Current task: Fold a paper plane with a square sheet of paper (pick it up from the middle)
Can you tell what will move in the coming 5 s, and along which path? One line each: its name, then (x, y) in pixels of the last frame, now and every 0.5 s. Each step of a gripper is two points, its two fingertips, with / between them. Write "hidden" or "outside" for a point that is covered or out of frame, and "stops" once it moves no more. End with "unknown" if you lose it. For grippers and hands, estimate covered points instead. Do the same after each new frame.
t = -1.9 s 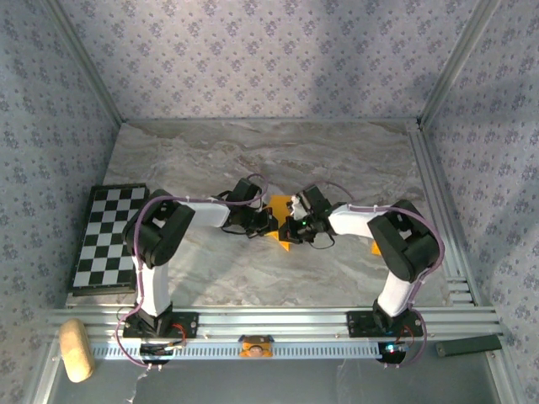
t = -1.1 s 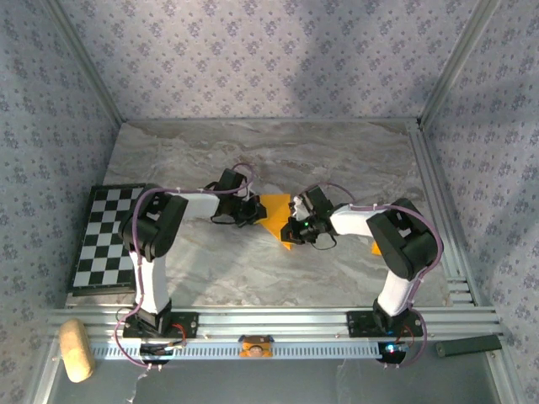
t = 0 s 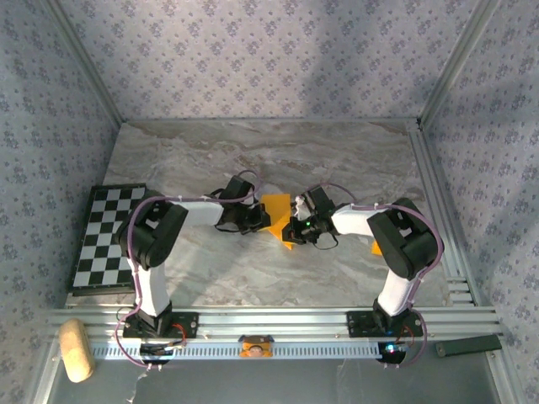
robot's left gripper: (270, 226)/(270, 226) (262, 220)/(262, 220) (269, 216)/(270, 216) (269, 225)/(269, 225) (269, 225)/(269, 225) (269, 224)/(269, 224) (270, 225)/(270, 225) (269, 229)/(269, 229) (264, 229)/(267, 227) (249, 220)/(255, 215) (254, 221)/(261, 217)
robot's right gripper: (282, 240)/(283, 240) (282, 240)/(282, 240) (282, 240)/(282, 240) (279, 239)/(279, 239) (272, 234)/(272, 234) (286, 244)/(287, 244) (294, 247)/(295, 247) (281, 236)/(282, 236) (286, 241)/(287, 242) (289, 231)/(293, 232) (288, 232)/(291, 233)

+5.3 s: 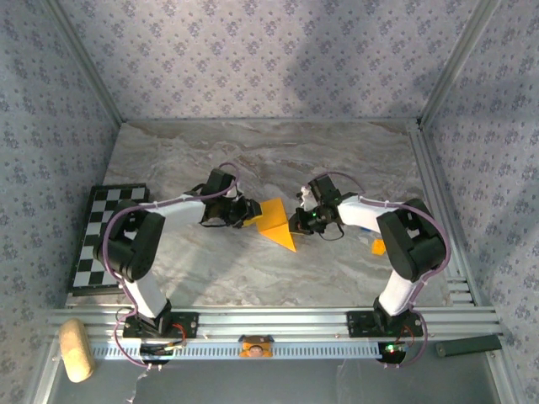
robot's right gripper: (289, 230)/(290, 230) (290, 229)/(290, 229) (290, 227)/(290, 227) (290, 227)/(290, 227) (291, 227)/(292, 227) (298, 221)/(306, 223) (299, 222)/(307, 223) (281, 236)/(289, 230) (273, 237)/(281, 229) (276, 238)/(282, 232) (278, 237)/(281, 234)

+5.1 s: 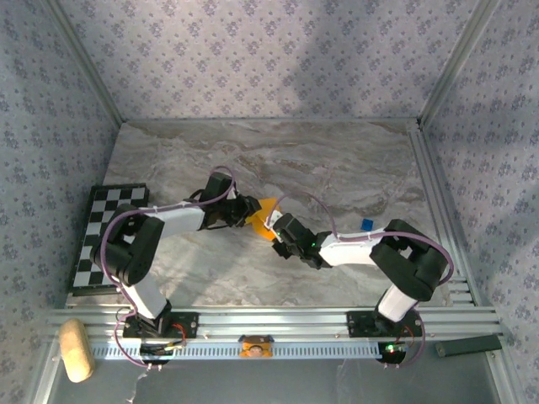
robot's left gripper: (255, 215)/(261, 210) (257, 210)/(258, 209) (255, 217)/(255, 217) (256, 214)/(256, 214) (255, 215)/(255, 215) (255, 213)/(255, 213) (249, 213)/(254, 207) (247, 214)/(252, 209) (252, 212)/(253, 211) (267, 212)/(267, 212) (272, 212)/(272, 212)

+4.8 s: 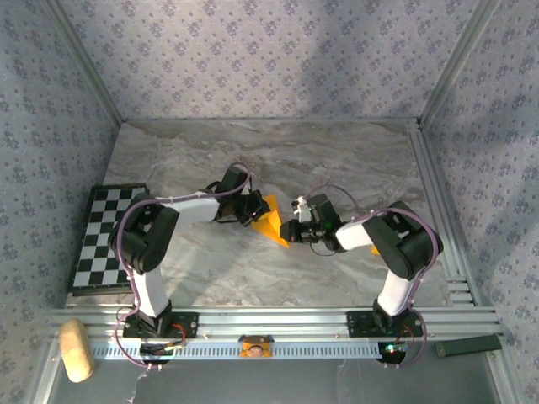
robot's right gripper: (278, 233)/(278, 233) (279, 232)/(279, 232) (279, 232)/(279, 232) (279, 232)/(279, 232) (279, 232)/(279, 233) (279, 232)/(281, 233) (281, 235)/(282, 236) (283, 238)/(284, 238) (285, 240)/(286, 240) (286, 242)/(289, 243) (288, 243)/(289, 243)

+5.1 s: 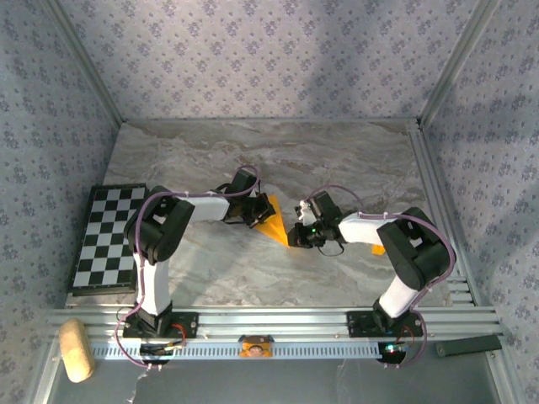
robot's right gripper: (288, 243)/(289, 243) (290, 241)/(293, 241) (275, 234)/(275, 234) (280, 239)/(280, 239) (282, 239)/(282, 239) (288, 244)/(288, 244) (286, 234)/(286, 234) (278, 228)/(278, 229) (281, 232)/(281, 232) stops

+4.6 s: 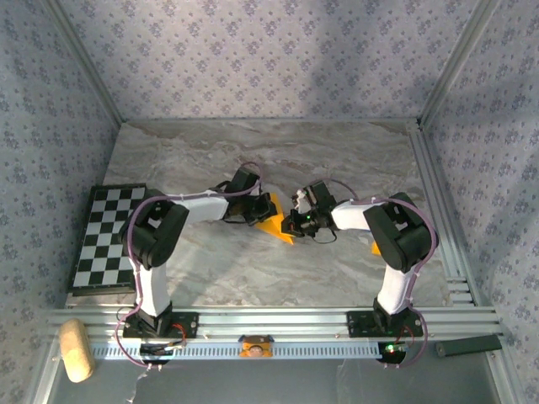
robot's left gripper: (276, 215)/(276, 215) (280, 222)/(280, 222) (277, 217)/(277, 217) (265, 207)/(266, 207) (260, 199)/(261, 199) (255, 192)/(255, 191) (259, 185)/(261, 184) (267, 206)/(267, 205) stops
robot's right gripper: (281, 232)/(281, 232) (281, 232)/(281, 232) (281, 232)/(282, 232) (281, 232)/(282, 232) (281, 232)/(281, 232) (282, 232)/(282, 232) (282, 232)/(282, 232) (282, 232)/(282, 232) (270, 217)/(270, 217) (271, 223)/(272, 223) (281, 233)/(282, 234)

